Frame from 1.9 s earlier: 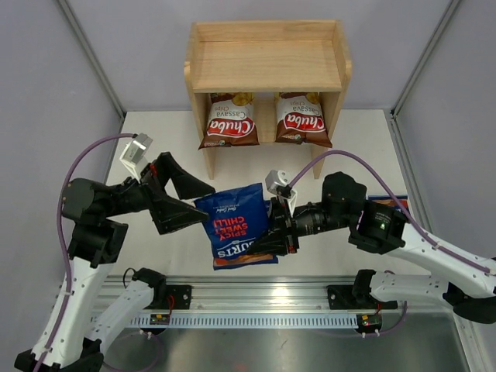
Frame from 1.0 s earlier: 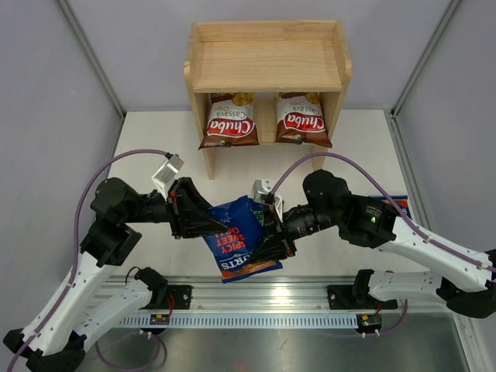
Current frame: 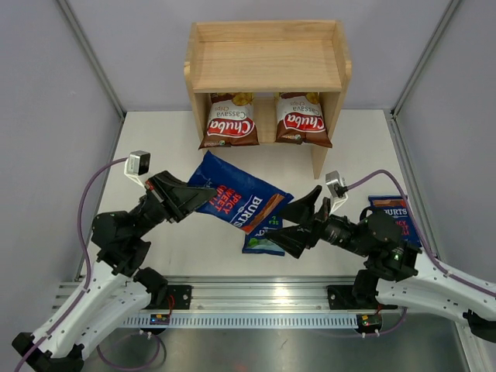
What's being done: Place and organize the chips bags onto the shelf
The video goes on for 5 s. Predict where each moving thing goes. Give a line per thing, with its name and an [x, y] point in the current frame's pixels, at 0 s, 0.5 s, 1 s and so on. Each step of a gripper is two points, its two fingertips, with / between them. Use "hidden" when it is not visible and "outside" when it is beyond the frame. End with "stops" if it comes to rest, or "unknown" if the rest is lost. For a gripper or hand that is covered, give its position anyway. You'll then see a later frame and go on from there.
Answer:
blue Burts spicy sweet chilli bag: [237, 194] [231, 192] [239, 194] [255, 173] [257, 129] [248, 72] [226, 58] [222, 56] [220, 55] [223, 57] [227, 59]
robot's left gripper: [216, 188]/[216, 188] [208, 187]/[208, 187] [216, 181]/[216, 181] [190, 168]/[200, 171] [163, 189]/[187, 187] [166, 209]/[191, 214] [165, 213]/[189, 220] stops
robot's right gripper: [264, 232]/[271, 210] [247, 217]/[248, 207] [256, 212]/[257, 210] [268, 197]/[269, 196] [265, 150]/[267, 151] [246, 90]/[247, 93] [221, 71]/[223, 74] [222, 67]/[224, 70] [214, 66]/[218, 72] [212, 60]/[224, 73] [214, 63]/[234, 75]

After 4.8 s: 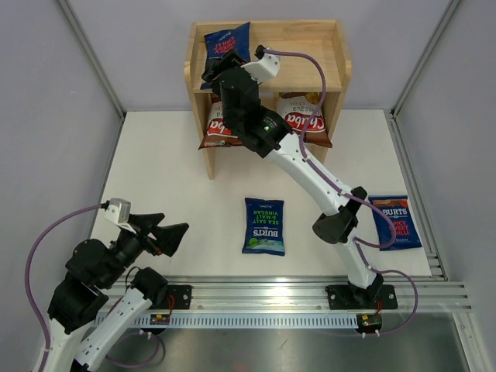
robot's left gripper: [164, 214]/[187, 223] [165, 214]/[187, 223] [164, 215]/[187, 224] [164, 215]/[186, 224] [164, 215]/[186, 224] [164, 215]/[186, 224] [171, 212]/[196, 216] [208, 219]/[230, 218] [230, 212]/[251, 209] [247, 210]/[260, 207] [254, 212]/[255, 212]
robot's right gripper: [213, 61]/[230, 74] [220, 73]/[233, 78] [213, 74]/[221, 76] [206, 73]/[224, 78] [211, 75]/[239, 83] [223, 87]/[256, 93] [276, 147]/[307, 145] [318, 216]/[339, 214] [326, 235]/[341, 232] [309, 241]/[323, 236] [305, 240]/[319, 237]

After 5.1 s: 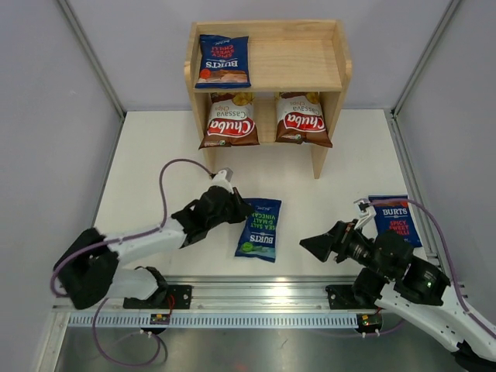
blue Burts sea salt and vinegar bag: [259, 229] [245, 212] [226, 178] [241, 172] [249, 177] [243, 175] [249, 177] [246, 181] [245, 182] [251, 171] [262, 132]
robot's left gripper: [253, 209]/[253, 209] [233, 196]/[233, 196] [206, 170]/[206, 170] [227, 166]/[227, 166] [236, 173]/[236, 173] [227, 169]/[227, 169] [232, 171]/[232, 171] [221, 172]/[221, 172] [219, 171]/[219, 171] [216, 166]/[216, 166] [156, 156]/[166, 151]
robot's right gripper: [300, 241]/[315, 238] [262, 244]/[273, 239] [245, 240]/[249, 227] [242, 214]/[245, 197] [242, 206]/[246, 193] [244, 210]/[248, 196] [244, 207]/[246, 195] [257, 207]/[257, 198] [258, 205]/[258, 200] [264, 201]/[265, 198] [272, 147]/[274, 149]

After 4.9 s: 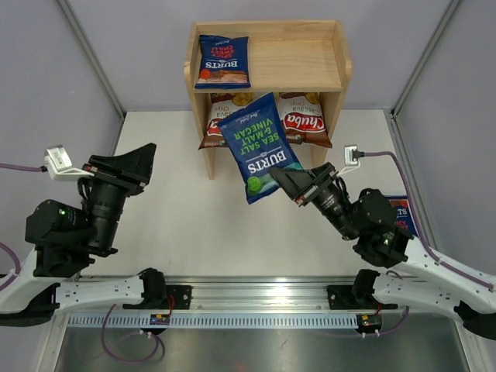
blue Burts sea salt and vinegar bag: [260, 148] [273, 68] [272, 59] [271, 56] [274, 59] [276, 61] [274, 61] [271, 60] stops
robot's left gripper: [148, 149]/[154, 144] [173, 190]/[195, 192] [165, 200]/[196, 208] [167, 204]/[197, 212] [169, 204]/[199, 213] [171, 204]/[201, 213] [172, 205]/[202, 213] [172, 205]/[202, 214] [176, 206]/[206, 215] [206, 208]/[235, 215] [193, 215]/[222, 224]
robot's right gripper: [271, 168]/[273, 168] [278, 80]/[281, 85] [273, 70]/[277, 75] [273, 63]/[276, 69] [270, 58]/[285, 74] [275, 58]/[302, 73] [278, 64]/[302, 72] [269, 62]/[293, 69] [280, 61]/[313, 68] [354, 140]/[389, 147] [375, 180]/[400, 198]

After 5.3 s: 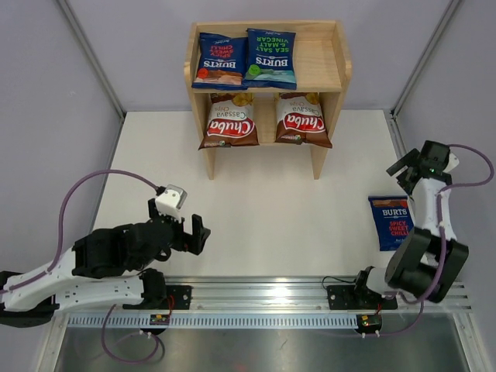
blue Burts spicy sweet chilli bag: [394, 222] [394, 223] [393, 224] [391, 220] [376, 207] [361, 195] [349, 189] [342, 186] [313, 202] [274, 251] [267, 291]
robot's left gripper: [181, 219]/[209, 230] [178, 221]/[204, 232] [179, 222]/[205, 234] [179, 222]/[205, 234] [178, 222]/[204, 233] [266, 219]/[288, 237] [317, 206]/[337, 227] [331, 206]/[334, 209] [310, 211]/[311, 211] [267, 272]/[266, 273] [246, 315]/[246, 315]
robot's right gripper: [393, 176]/[412, 196] [399, 189]/[423, 203] [390, 204]/[401, 211] [391, 202]/[396, 207] [395, 173]/[399, 179] [384, 172]/[385, 178] [364, 169]/[363, 175] [361, 164]/[359, 170] [352, 151]/[353, 168] [318, 216]/[327, 193] [295, 229]/[298, 222]

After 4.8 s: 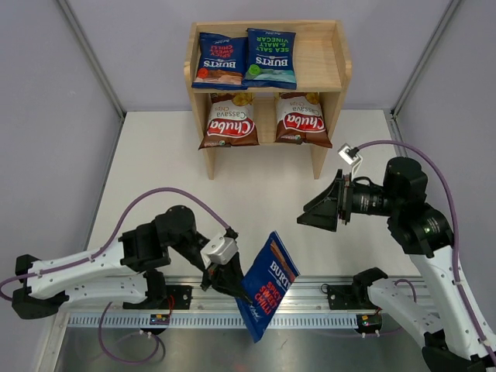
blue Burts spicy sweet chilli bag: [267, 286] [266, 298] [278, 287] [284, 280] [286, 279] [290, 278] [288, 265] [282, 260] [279, 232] [278, 171] [291, 104]
robot's left gripper: [253, 302]/[253, 302] [244, 316]/[244, 316] [261, 305]/[261, 305] [269, 297]/[269, 297] [265, 299]/[264, 299] [260, 292]/[260, 292] [257, 266]/[256, 268] [248, 269]/[247, 272] [241, 239]/[240, 259] [207, 216]/[224, 237] [194, 215]/[216, 233]
robot's right gripper: [299, 219]/[304, 208] [300, 246]/[294, 239] [301, 256]/[292, 247] [304, 281]/[291, 271] [301, 275]/[292, 267] [296, 270]/[293, 267] [294, 262]/[294, 261] [295, 255]/[295, 254] [292, 231]/[292, 231] [292, 174]/[292, 174] [311, 89]/[311, 89]

